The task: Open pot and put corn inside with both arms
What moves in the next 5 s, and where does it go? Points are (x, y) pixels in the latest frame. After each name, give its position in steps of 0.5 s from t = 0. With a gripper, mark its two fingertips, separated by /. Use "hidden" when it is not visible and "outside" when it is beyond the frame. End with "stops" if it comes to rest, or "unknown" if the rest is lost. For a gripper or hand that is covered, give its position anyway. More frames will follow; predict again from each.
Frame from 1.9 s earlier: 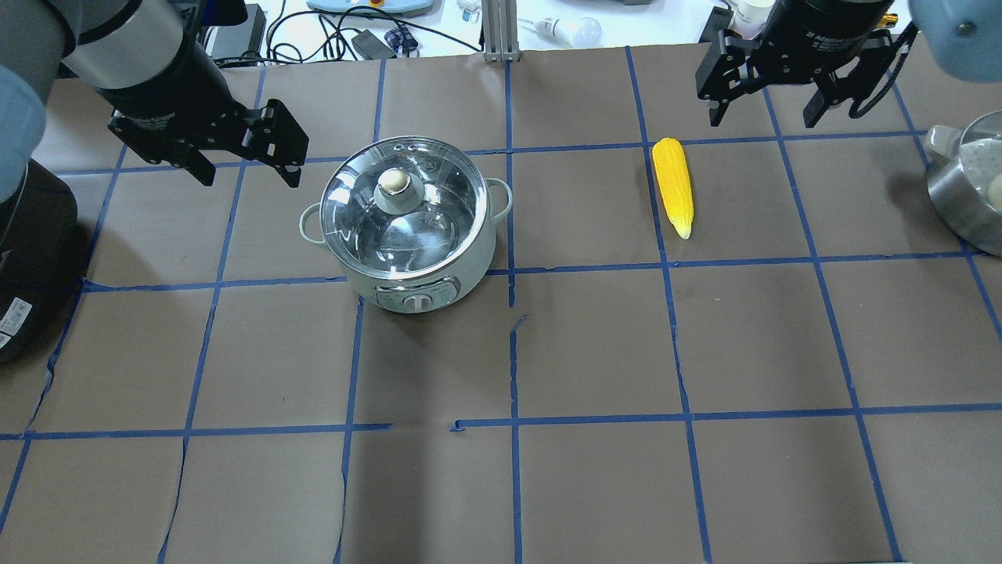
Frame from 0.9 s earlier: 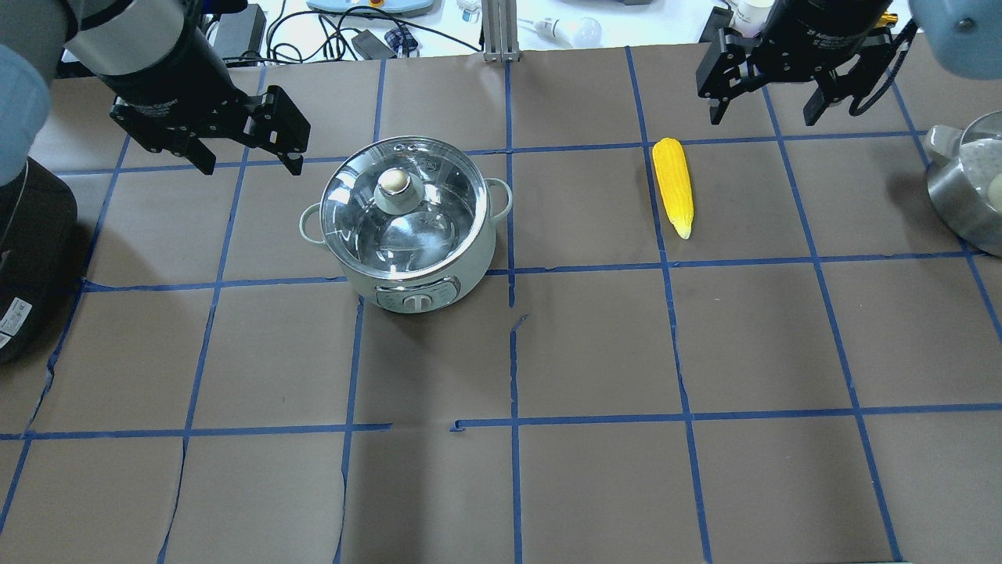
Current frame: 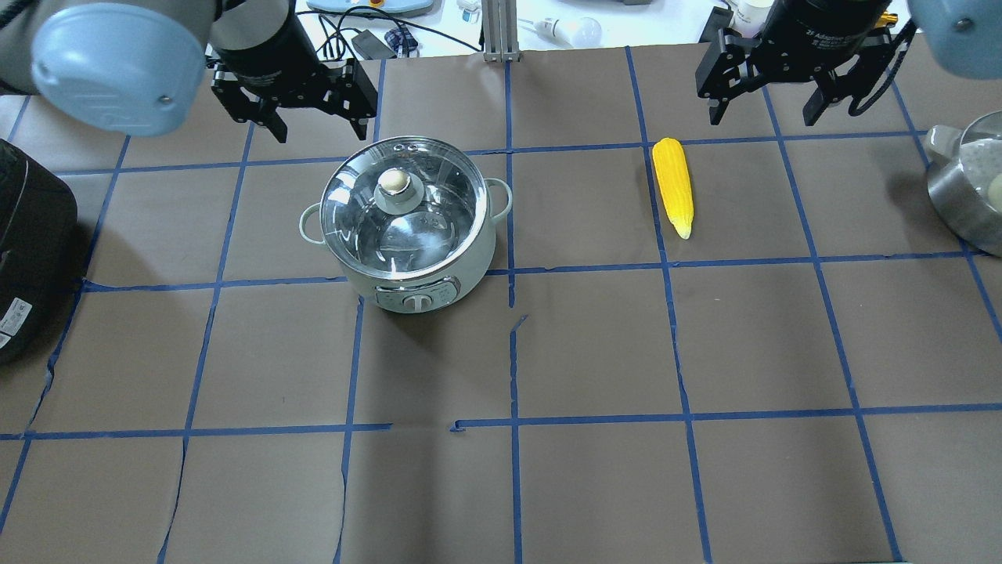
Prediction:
glass pot lid with knob: (402, 205) (402, 205) (402, 205) (402, 205) (402, 205) (402, 205) (402, 205) (400, 205) (345, 190) (237, 189) (184, 225)
yellow corn cob: (673, 186) (673, 186) (673, 186) (673, 186) (673, 186) (673, 186) (675, 186) (677, 185) (688, 169) (707, 145) (670, 134)
robot's left gripper: (288, 138)/(361, 134) (342, 152)/(405, 146) (369, 172)/(427, 166) (375, 175)/(427, 169) (377, 179)/(419, 175) (378, 191)/(419, 187) (380, 188)/(417, 185) (379, 184)/(412, 181) (331, 148)/(366, 145) (209, 165)/(242, 164) (149, 206)/(180, 206)
robot's right gripper: (716, 118)/(802, 119) (717, 116)/(803, 118) (702, 101)/(781, 105) (675, 110)/(739, 110) (658, 139)/(713, 135) (650, 166)/(699, 163) (655, 179)/(689, 177) (664, 174)/(683, 173) (675, 154)/(695, 153) (693, 124)/(716, 122) (662, 112)/(687, 110)

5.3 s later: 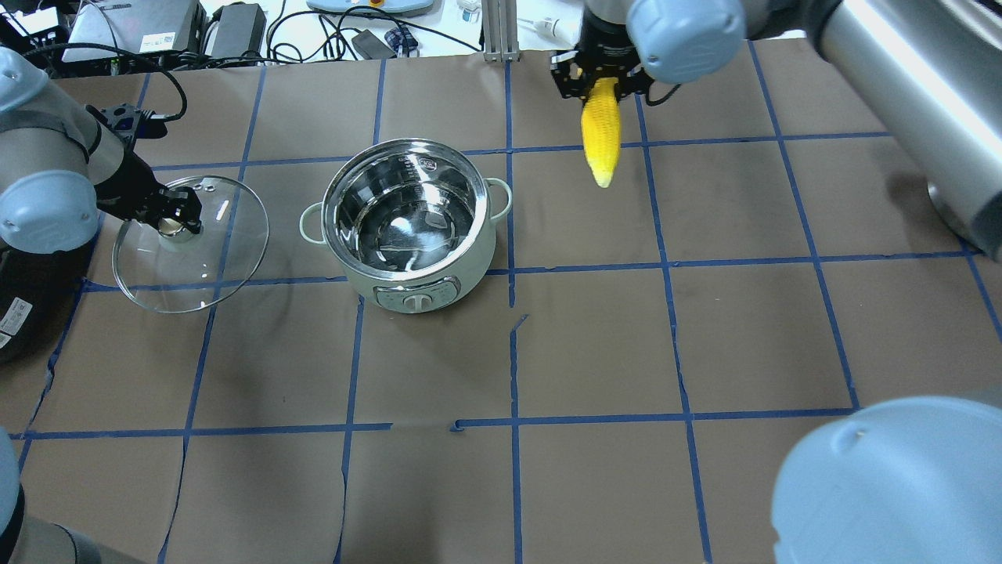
glass pot lid with knob: (191, 244) (199, 253) (207, 261) stops
yellow corn cob: (601, 130) (522, 160) (444, 190) (397, 211) (400, 219) (407, 222) stops
robot's left gripper: (170, 229)/(199, 230) (180, 245)/(209, 245) (186, 248)/(213, 248) (171, 241)/(214, 239) (145, 219)/(200, 217) (135, 207)/(192, 205) (129, 201)/(188, 200) (123, 180)/(188, 176) (163, 155)/(241, 145) (239, 162)/(320, 150) (264, 160)/(345, 150)
robot's right gripper: (570, 111)/(594, 110) (444, 153)/(467, 153) (396, 182)/(418, 183) (392, 185)/(414, 186) (394, 194)/(419, 196) (375, 180)/(432, 185) (419, 140)/(488, 144) (588, 106)/(669, 107) (674, 136)/(759, 135) (674, 127)/(758, 127) (671, 126)/(755, 125)

